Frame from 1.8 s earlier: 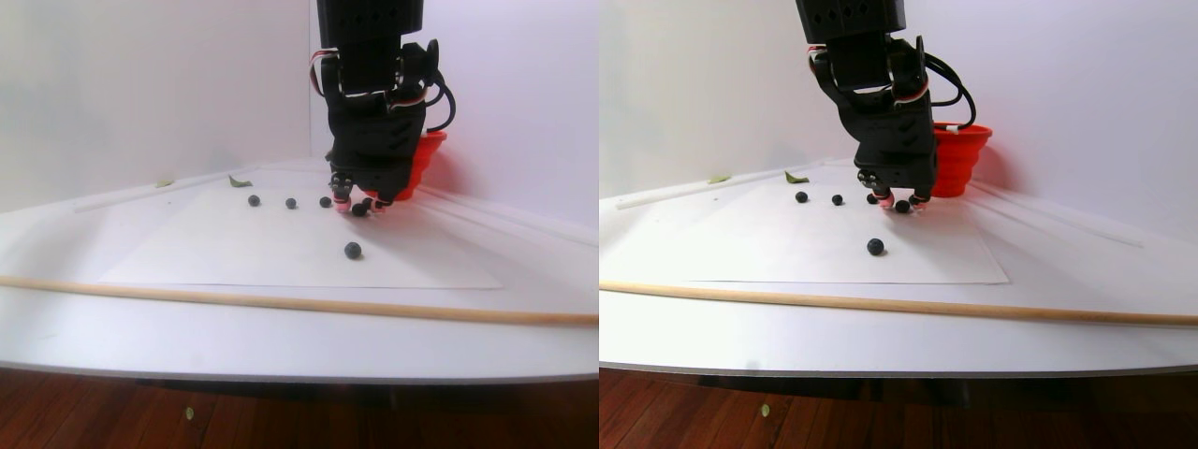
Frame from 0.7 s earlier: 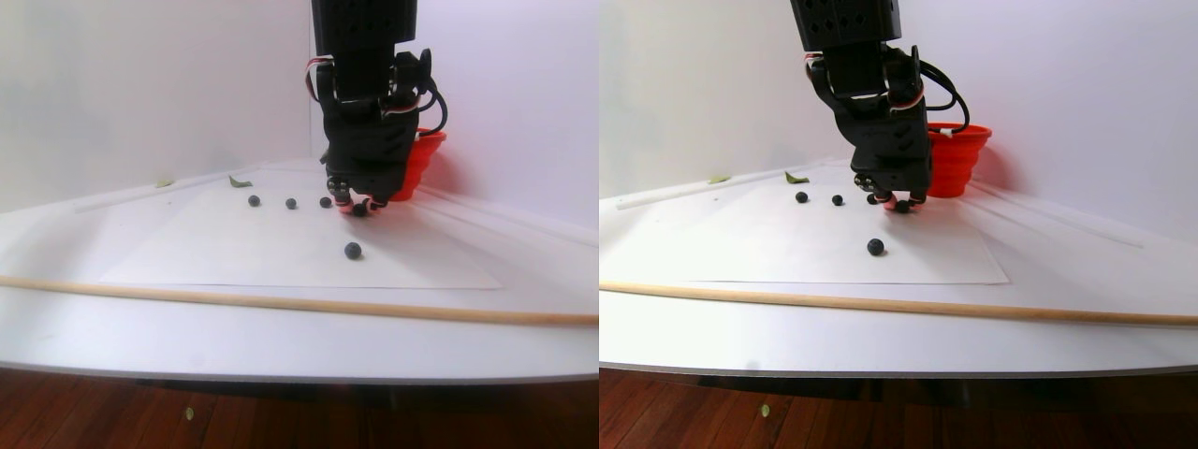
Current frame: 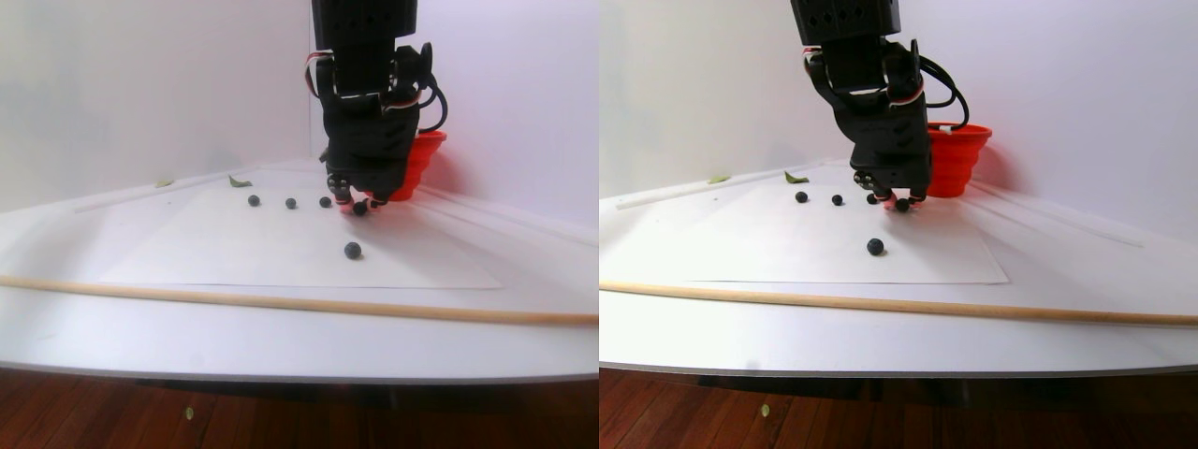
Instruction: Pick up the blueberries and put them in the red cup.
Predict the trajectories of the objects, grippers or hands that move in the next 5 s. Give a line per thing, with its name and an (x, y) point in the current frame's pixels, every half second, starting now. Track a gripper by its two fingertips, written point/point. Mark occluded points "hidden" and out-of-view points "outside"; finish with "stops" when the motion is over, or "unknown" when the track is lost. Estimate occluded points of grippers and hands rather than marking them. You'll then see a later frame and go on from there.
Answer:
dark blueberry: (359, 208) (359, 198) (358, 188) (357, 178) (357, 164) (357, 144) (361, 133) (369, 118) (380, 101) hidden hidden
black gripper with pink fingertips: (348, 206)/(372, 204) (347, 197)/(372, 195) (346, 188)/(371, 185) (344, 180)/(371, 176) (346, 165)/(371, 162) (345, 146)/(371, 143) (350, 135)/(374, 131) (357, 120)/(382, 116) (366, 104)/(393, 100) stops

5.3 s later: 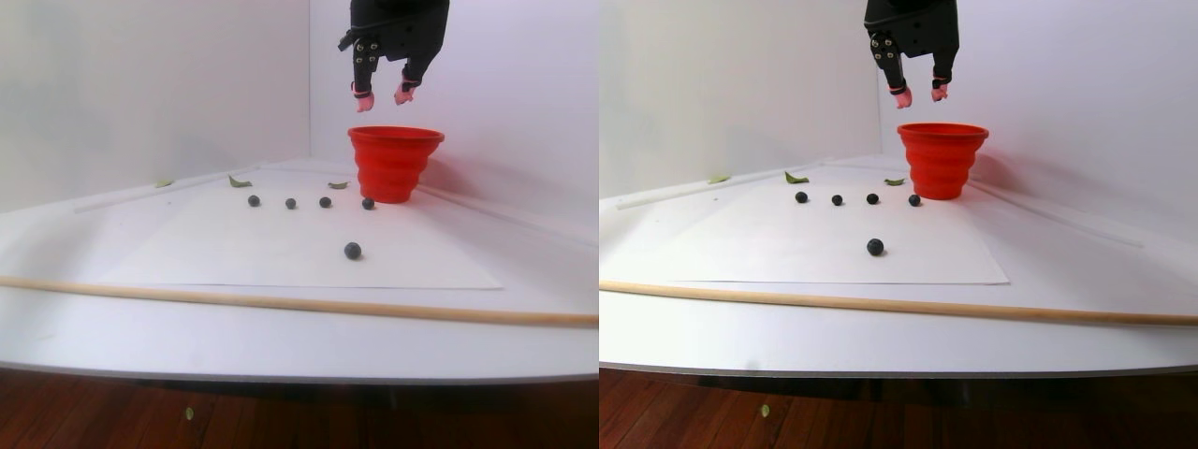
black gripper with pink fingertips: (367, 105)/(402, 99) (363, 122)/(401, 118) (360, 141)/(400, 138) (357, 161)/(399, 157) (354, 176)/(393, 174) (353, 183)/(391, 182) (352, 190)/(389, 190) (352, 193)/(387, 195) (351, 192)/(386, 194) (344, 191)/(380, 193) (330, 189)/(366, 190)

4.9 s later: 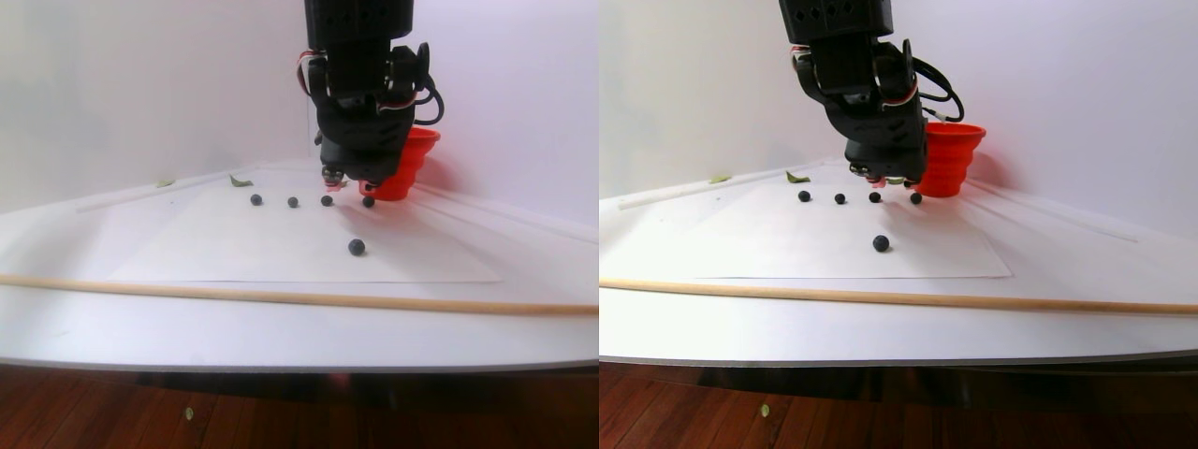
black gripper with pink fingertips: (333, 189)/(369, 191) (318, 187)/(356, 189) (313, 185)/(348, 185) (313, 193)/(347, 191) (313, 201)/(347, 197) (314, 204)/(346, 200) (314, 204)/(343, 200) (316, 204)/(339, 200) (316, 204)/(339, 200) (310, 199)/(333, 196) (309, 184)/(334, 182)

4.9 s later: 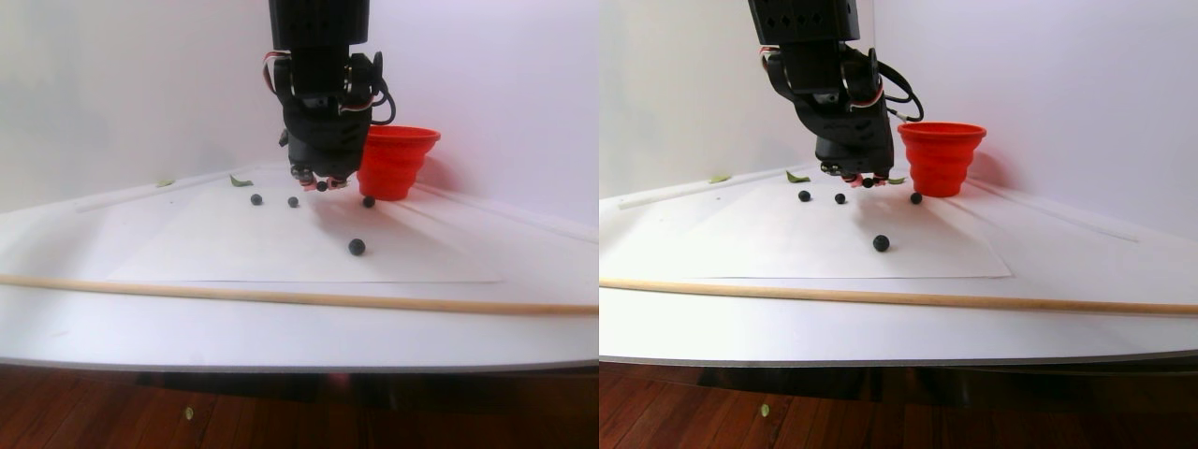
dark blueberry: (320, 185) (322, 170) (326, 157) (330, 144) (337, 131) (348, 120) (361, 105) (374, 109) (379, 123) hidden hidden
black gripper with pink fingertips: (309, 187)/(333, 185) (309, 172)/(335, 168) (313, 159)/(339, 155) (318, 146)/(343, 142) (325, 133)/(350, 129) (337, 123)/(361, 118) (350, 109)/(374, 103) (363, 110)/(387, 105) (366, 115)/(394, 108) (364, 116)/(393, 109) (346, 113)/(376, 106)

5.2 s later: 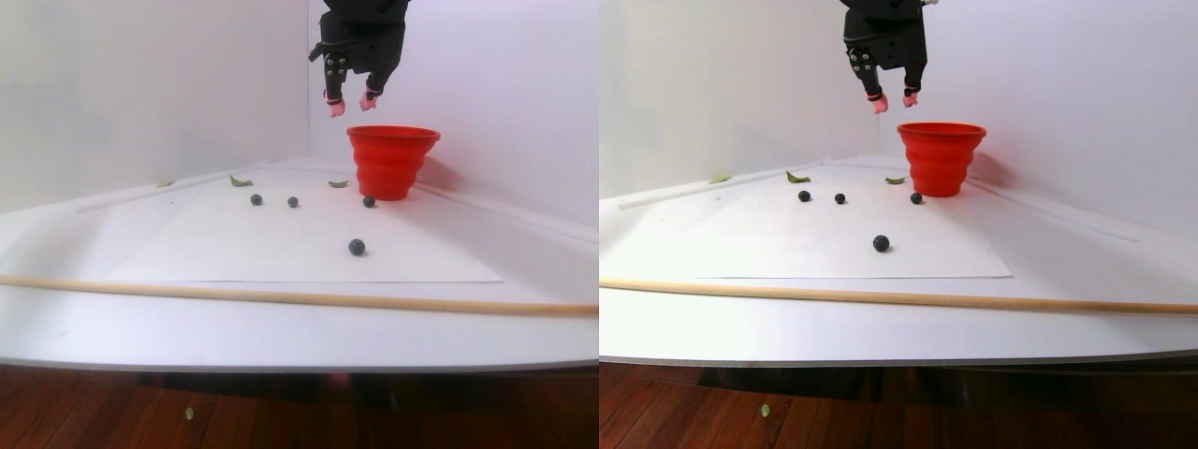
black gripper with pink fingertips: (337, 112)/(367, 105) (320, 125)/(352, 122) (298, 133)/(330, 129) (285, 152)/(316, 148) (280, 178)/(311, 174) (277, 188)/(308, 184) (275, 190)/(306, 186) (275, 193)/(305, 190) (275, 196)/(305, 193) (282, 202)/(309, 198) (286, 204)/(310, 200)

